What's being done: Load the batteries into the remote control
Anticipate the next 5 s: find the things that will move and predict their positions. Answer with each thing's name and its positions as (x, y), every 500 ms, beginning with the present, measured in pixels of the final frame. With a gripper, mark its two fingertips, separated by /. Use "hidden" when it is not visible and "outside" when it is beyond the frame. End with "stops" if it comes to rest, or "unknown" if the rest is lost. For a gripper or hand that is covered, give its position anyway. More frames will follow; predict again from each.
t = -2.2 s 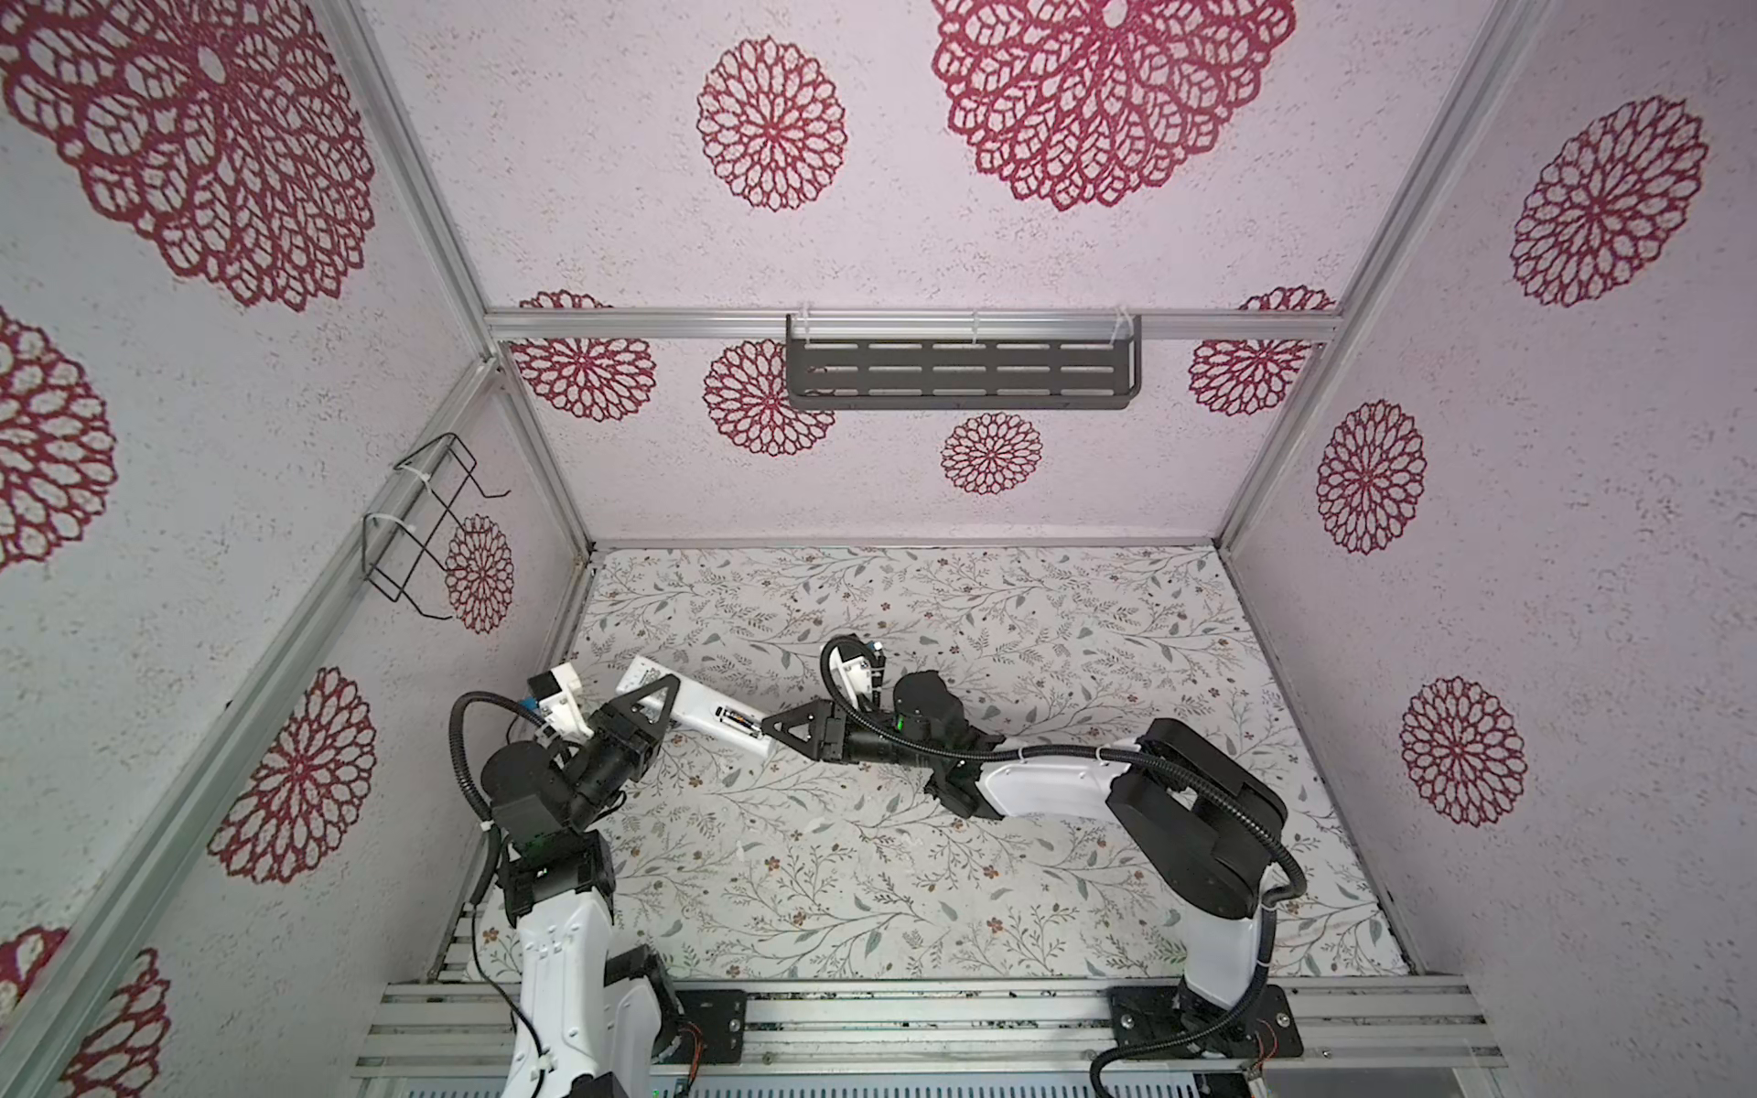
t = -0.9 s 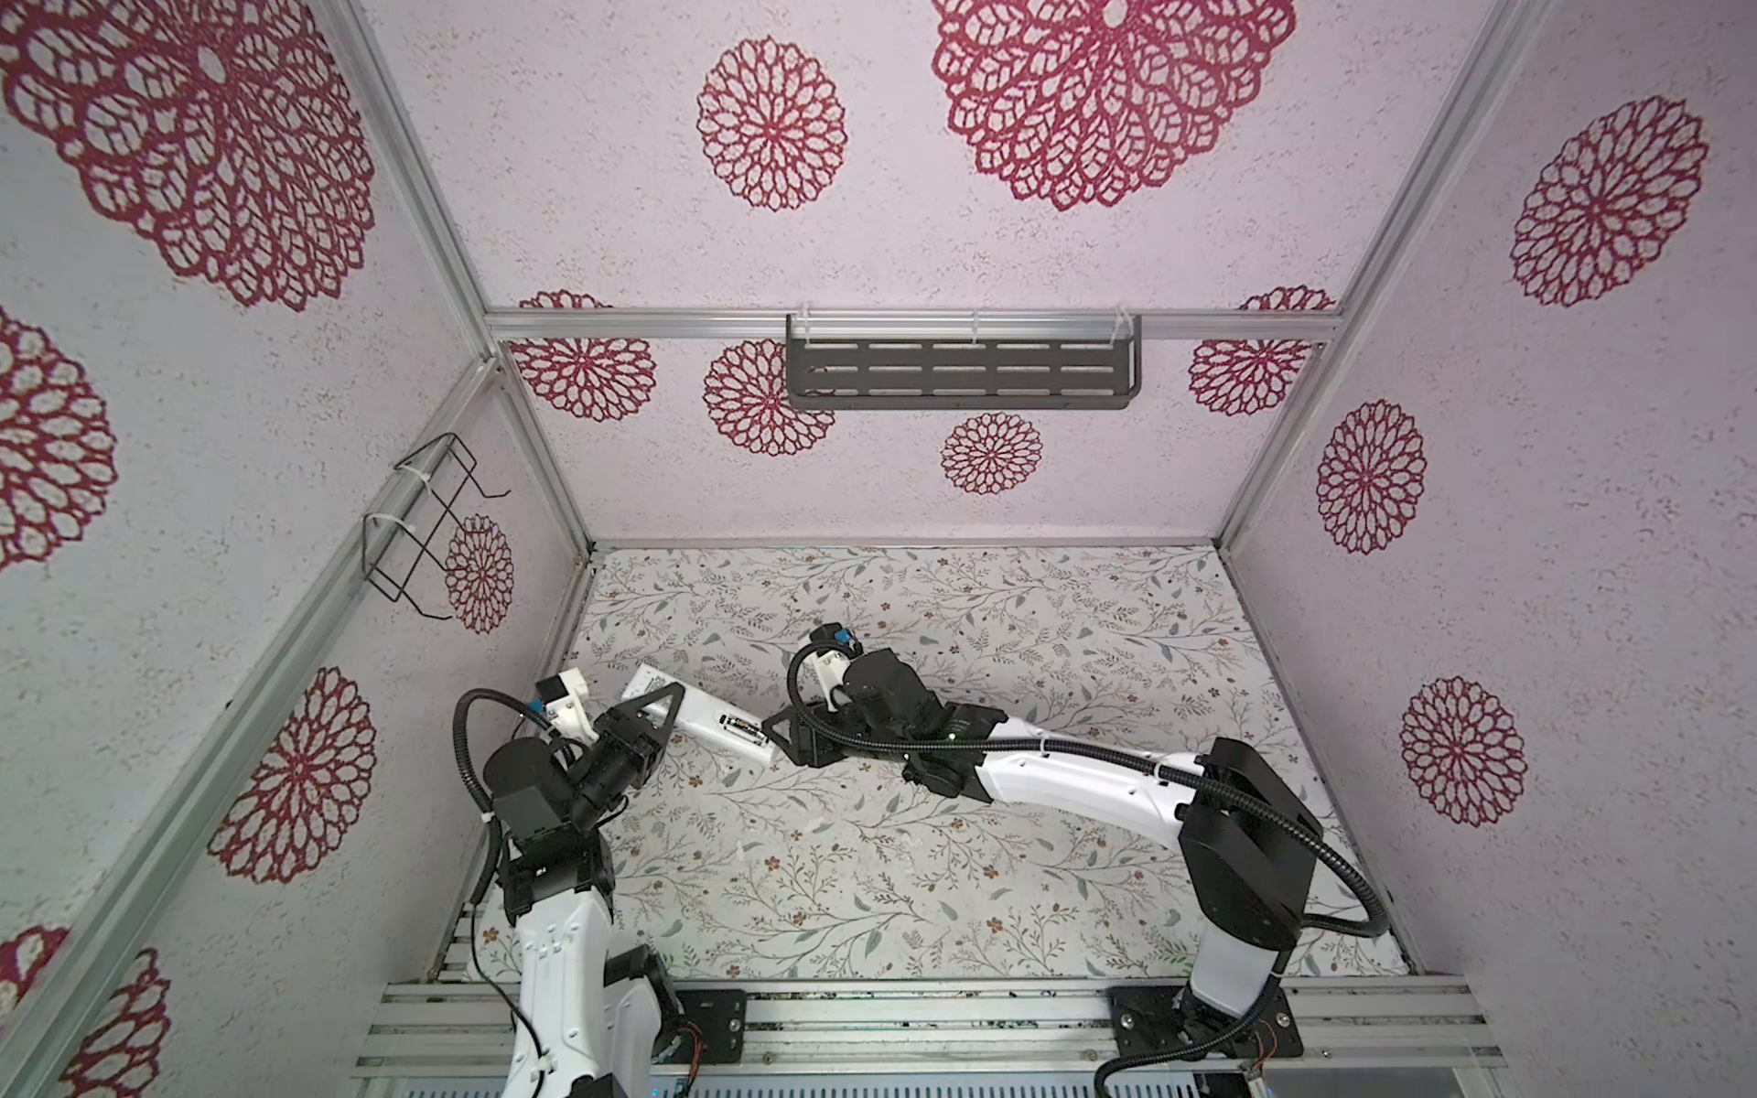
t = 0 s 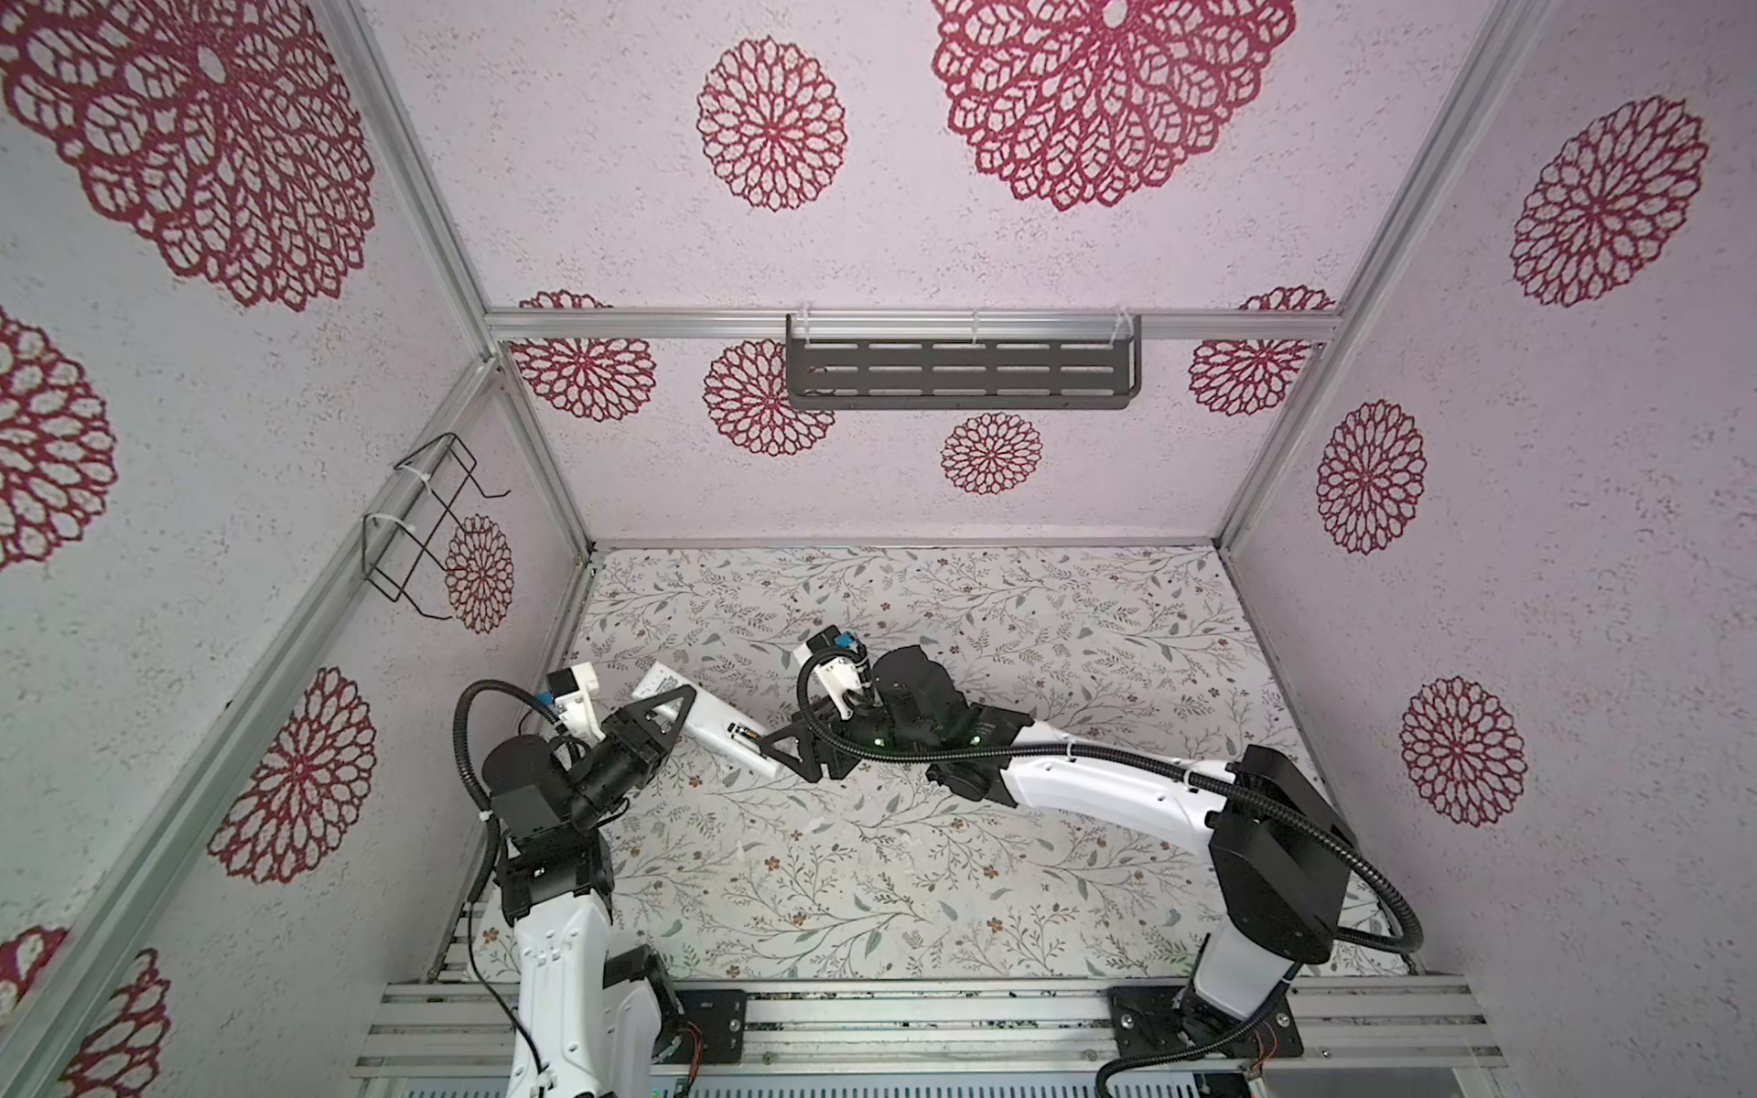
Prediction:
white remote control: (711, 719) (719, 722) (704, 714) (652, 720) (611, 736) (588, 753) (620, 732) (711, 695) (779, 687) (789, 690) (805, 709)
small dark battery: hidden hidden hidden (675, 716) (675, 716) (675, 716) (697, 717) (793, 697) hidden hidden hidden
robot's left gripper: (691, 697)/(693, 691) (700, 698)/(702, 692) (696, 697)/(699, 691) (629, 695)/(638, 687) (566, 726)/(580, 715) (549, 735)/(563, 723) (591, 700)/(604, 691) (694, 663)/(702, 660) (771, 657)/(779, 657) (780, 661)/(788, 660) (758, 665)/(796, 656)
robot's right gripper: (762, 743)/(793, 718) (754, 732)/(785, 708) (757, 728)/(790, 705) (762, 693)/(794, 674) (719, 710)/(750, 696) (687, 710)/(717, 693) (692, 724)/(721, 704) (796, 711)/(818, 664) (795, 765)/(836, 708) (789, 748)/(826, 702) (809, 745)/(834, 715)

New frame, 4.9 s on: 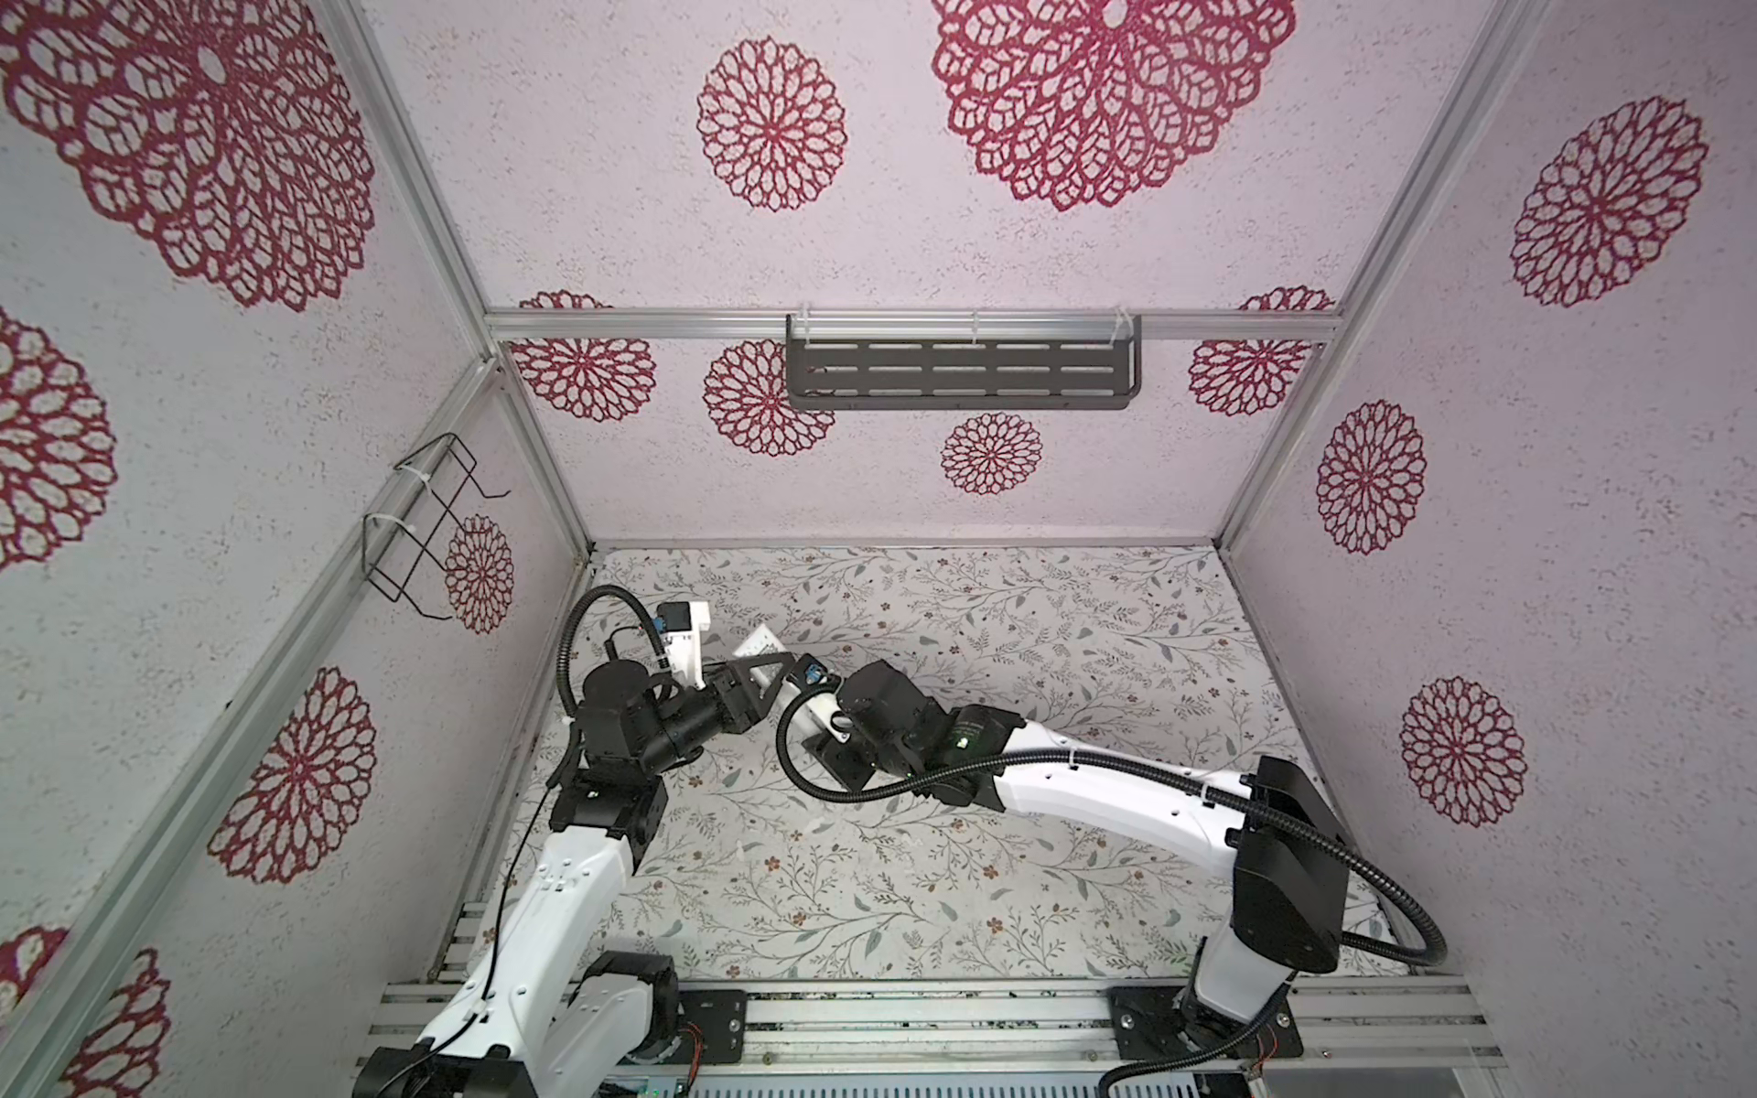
white remote control: (793, 694) (836, 751) (867, 793) (885, 820) stops
robot's left gripper: (776, 660)/(792, 658) (687, 678)/(738, 649) (653, 715)/(711, 679) (655, 715)/(714, 689) (661, 706)/(716, 678) (665, 723)/(716, 694) (670, 727)/(710, 705) (681, 732)/(708, 718) (705, 735)/(728, 725) (710, 728)/(723, 723) (727, 713)/(734, 710)
robot's right gripper: (806, 744)/(831, 713) (853, 794)/(875, 762) (888, 850)/(907, 818) (907, 860)/(927, 832) (914, 867)/(934, 838) (908, 872)/(932, 838) (906, 849)/(933, 812) (921, 821)/(950, 786) (925, 815)/(955, 781) stops

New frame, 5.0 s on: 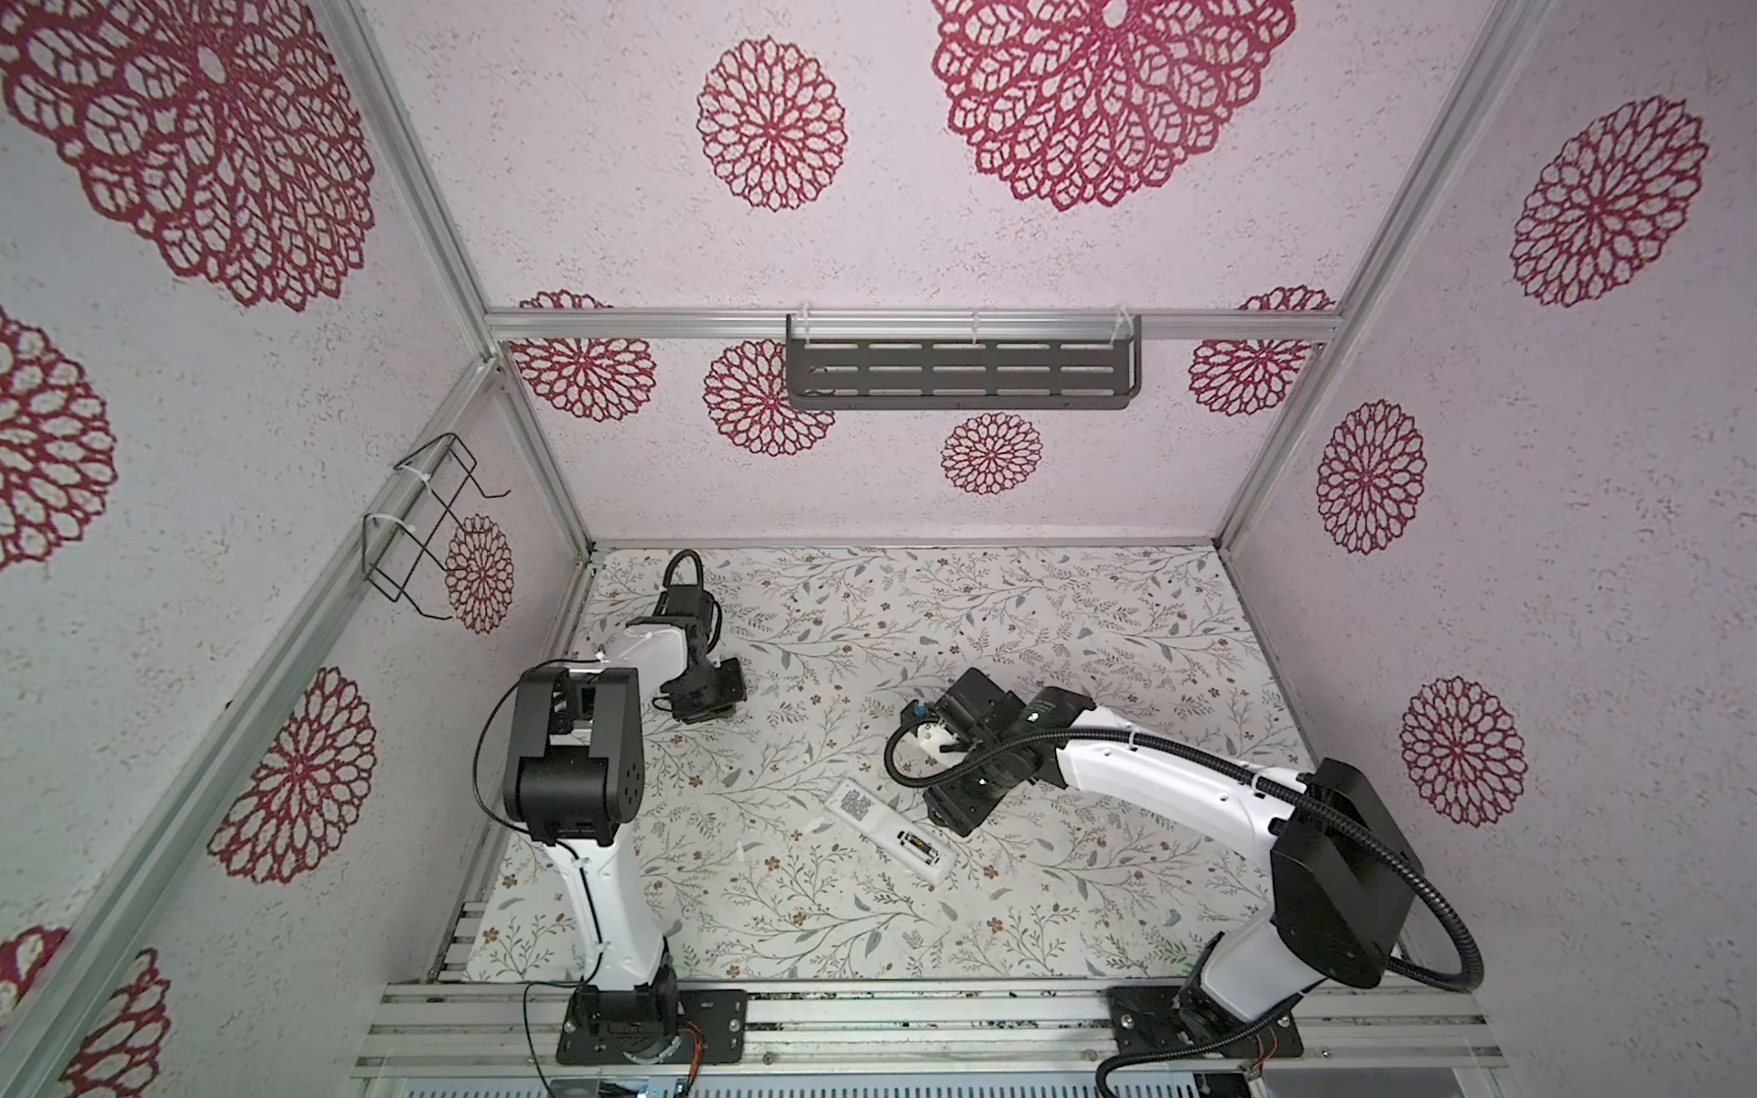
robot's left gripper: (728, 713)/(735, 711) (753, 752)/(759, 750) (807, 814)/(816, 815) (872, 902)/(881, 907) (872, 940)/(899, 961) (845, 899)/(894, 924) (860, 915)/(899, 936) (894, 924)/(930, 948) (896, 908)/(929, 921) (892, 899)/(926, 907) (890, 889)/(925, 893)
robot's right gripper: (934, 818)/(965, 785) (942, 812)/(974, 779) (960, 816)/(992, 784) (992, 814)/(1028, 788) (971, 868)/(1003, 835) (954, 918)/(984, 877) (939, 920)/(962, 879) (936, 947)/(953, 883) (917, 937)/(931, 863) (882, 926)/(905, 852) (872, 917)/(891, 858)

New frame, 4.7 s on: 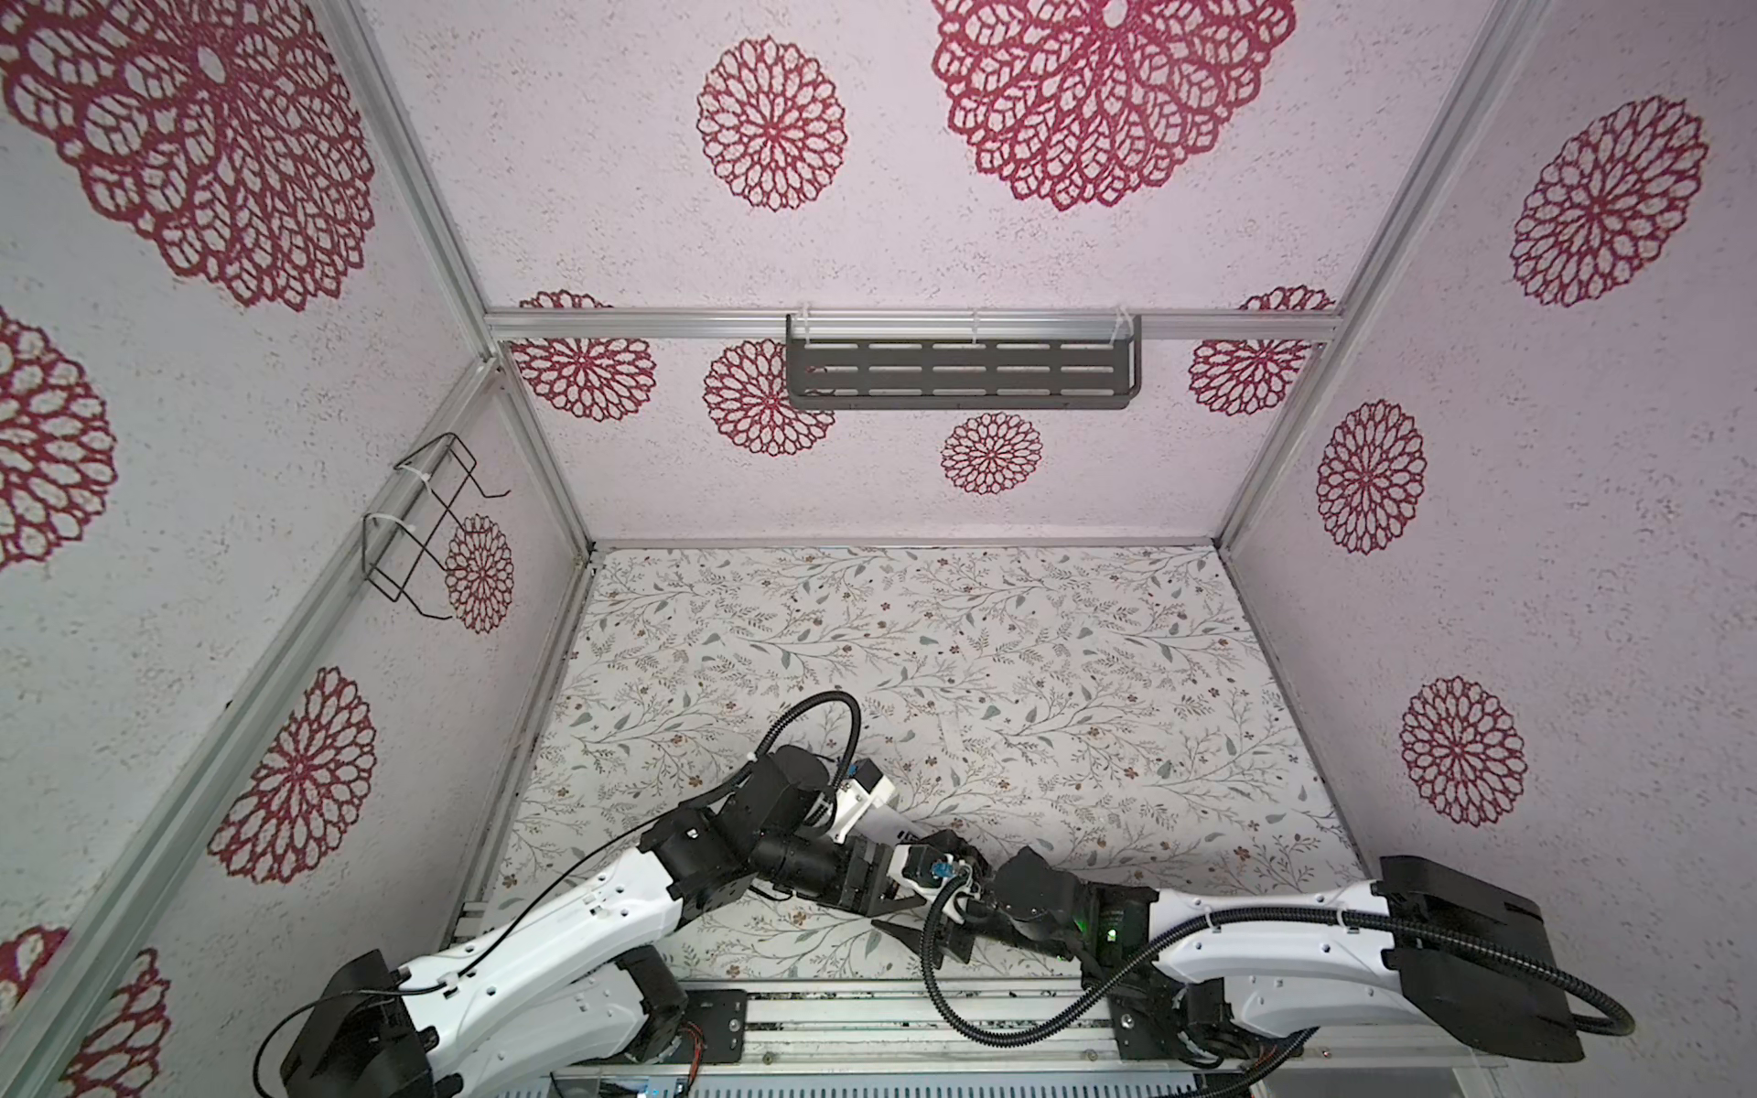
robot's left gripper: (891, 893)/(925, 898) (890, 887)/(924, 892) (889, 887)/(923, 890) (883, 877)/(917, 879) (828, 820)/(873, 824) (804, 801)/(854, 809) (802, 796)/(852, 806) (784, 784)/(838, 794) stops
robot's right gripper: (874, 924)/(897, 853) (873, 914)/(890, 861) (875, 905)/(889, 864) (882, 901)/(896, 865) (904, 930)/(924, 904) (935, 943)/(966, 936) (908, 952)/(963, 939) (910, 969)/(942, 918) (918, 960)/(930, 918) (915, 960)/(921, 933) (918, 950)/(920, 937)

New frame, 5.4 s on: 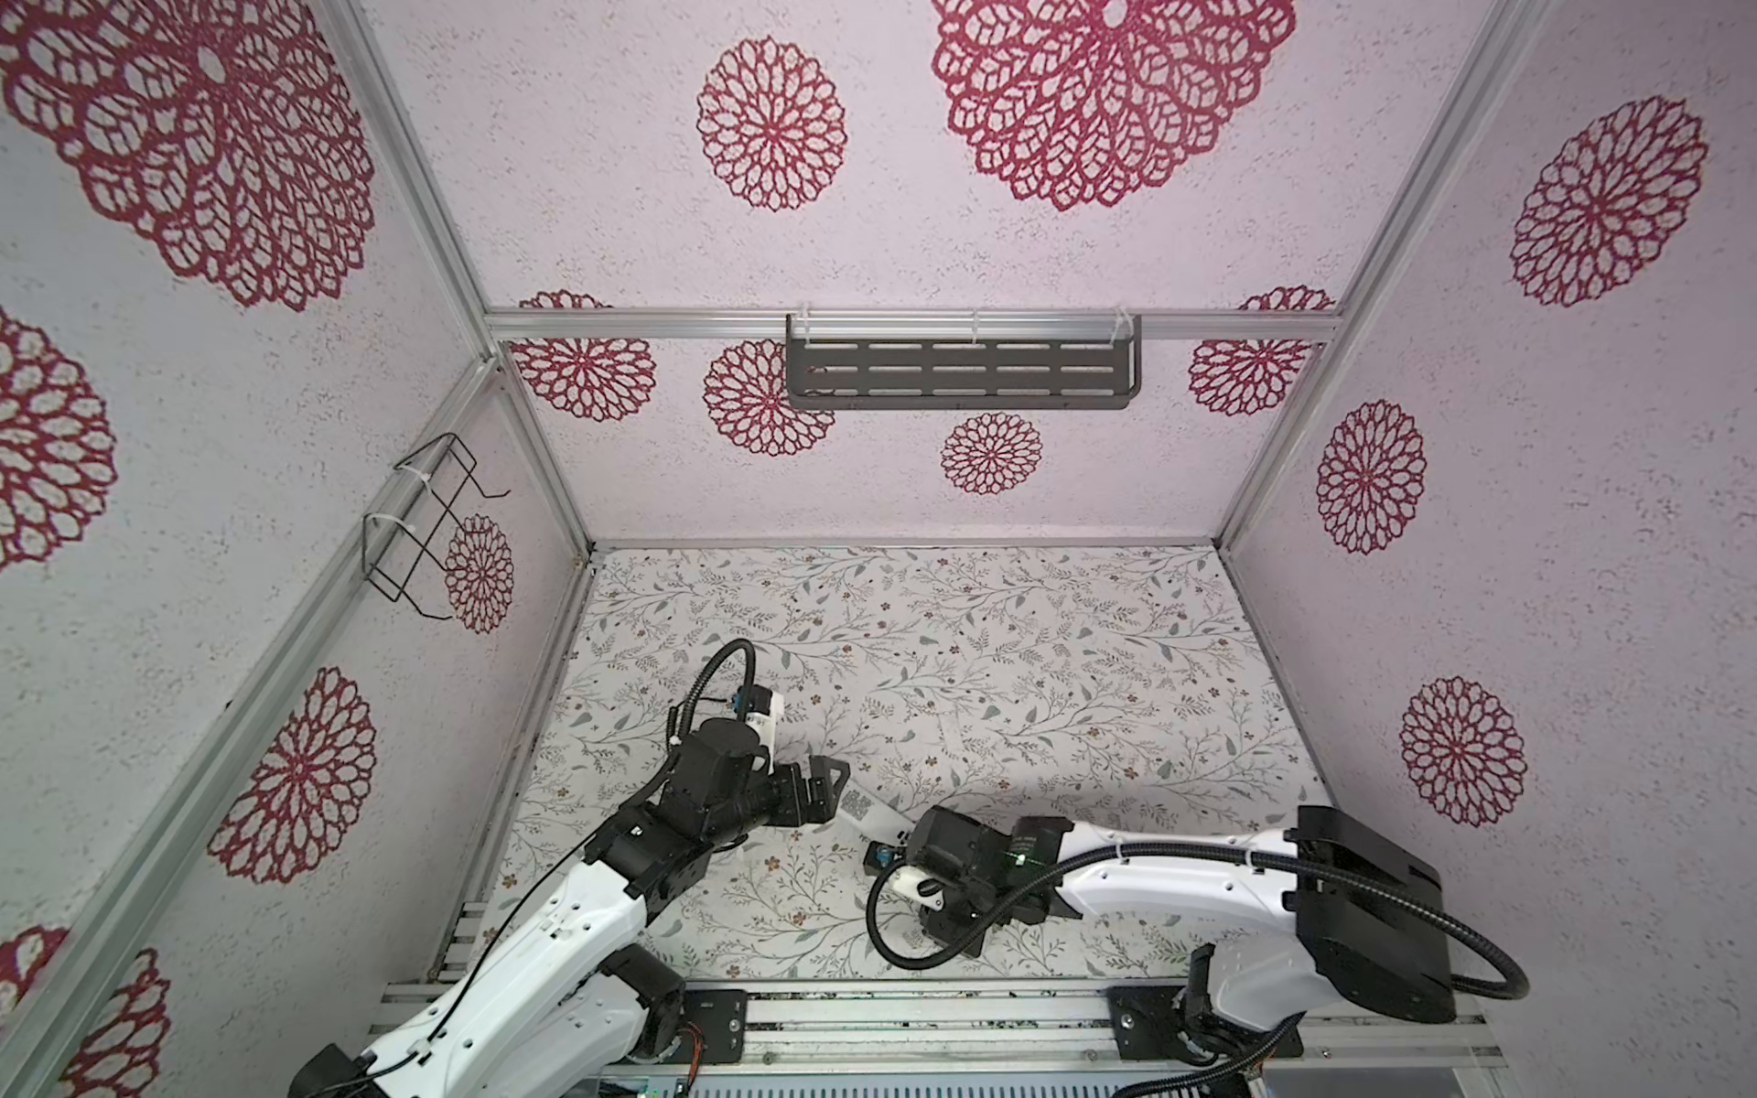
robot's left gripper: (784, 770)/(847, 770) (798, 774)/(858, 772) (801, 771)/(860, 768) (807, 773)/(864, 769) (810, 774)/(866, 770) (810, 776)/(867, 772) (814, 773)/(869, 769) (829, 776)/(882, 768) stops
robot's right gripper: (926, 924)/(929, 914) (924, 851)/(928, 844) (906, 836)/(910, 830) (912, 848)/(916, 843) (909, 847)/(913, 842) (908, 853)/(914, 844) (906, 846)/(927, 821) (935, 859)/(986, 854) (915, 862)/(977, 876) (905, 852)/(965, 872) (903, 836)/(961, 860)

